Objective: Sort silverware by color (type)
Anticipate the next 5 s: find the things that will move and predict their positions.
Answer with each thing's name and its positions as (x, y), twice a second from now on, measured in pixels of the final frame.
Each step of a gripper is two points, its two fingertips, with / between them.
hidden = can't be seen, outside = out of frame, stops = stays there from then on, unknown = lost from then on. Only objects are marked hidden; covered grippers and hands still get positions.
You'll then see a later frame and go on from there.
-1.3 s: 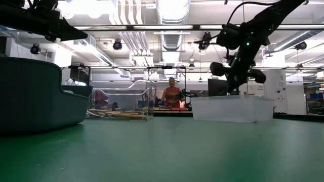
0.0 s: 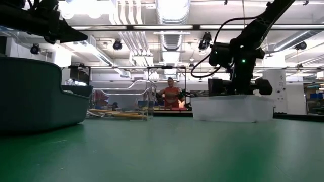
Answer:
robot's left gripper: (86, 39)/(87, 38) (88, 35)/(88, 33) (84, 31)/(83, 29) (84, 34)/(83, 32) (88, 44)/(87, 42) (89, 46)/(88, 44) (89, 55)/(89, 54) stops
robot's right gripper: (234, 105)/(237, 105) (217, 92)/(222, 92) (188, 66)/(189, 67) (206, 56)/(206, 57) (223, 54)/(223, 55) (236, 53)/(235, 55) (246, 54)/(244, 55) (247, 57)/(246, 58) stops

